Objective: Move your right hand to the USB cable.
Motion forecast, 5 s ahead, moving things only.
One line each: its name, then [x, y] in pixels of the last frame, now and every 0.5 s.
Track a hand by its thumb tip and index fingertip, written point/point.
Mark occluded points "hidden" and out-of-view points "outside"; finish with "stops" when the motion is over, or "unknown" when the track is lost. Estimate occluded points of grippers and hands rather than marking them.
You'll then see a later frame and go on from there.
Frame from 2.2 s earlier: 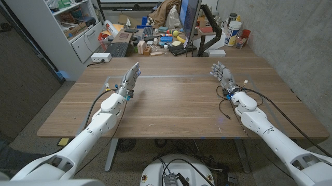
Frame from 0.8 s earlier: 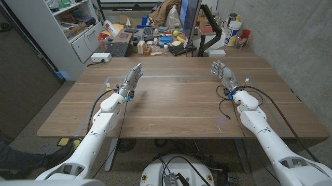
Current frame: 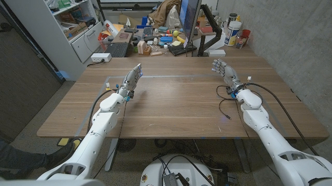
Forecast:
right robot hand: [220, 63]/[219, 59] [222, 61]/[220, 58] [224, 60]/[222, 58] [226, 59]/[224, 57] [228, 59]/[225, 57] [229, 58]/[226, 56] [230, 57]/[228, 55] [231, 57]/[229, 54] [231, 58]/[230, 54] [231, 59]/[230, 55] [230, 61]/[230, 55]

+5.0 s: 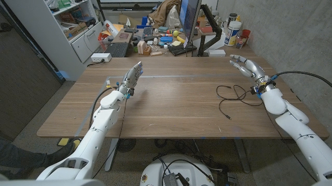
right robot hand: [230, 61]/[230, 55] [228, 64]/[229, 58] [226, 68]/[227, 61] [226, 72]/[226, 65] [225, 74]/[226, 67] [225, 78]/[225, 70] [224, 80]/[225, 73] [224, 82]/[225, 75] [226, 84]/[226, 78] [227, 86]/[227, 80] [228, 87]/[227, 83]

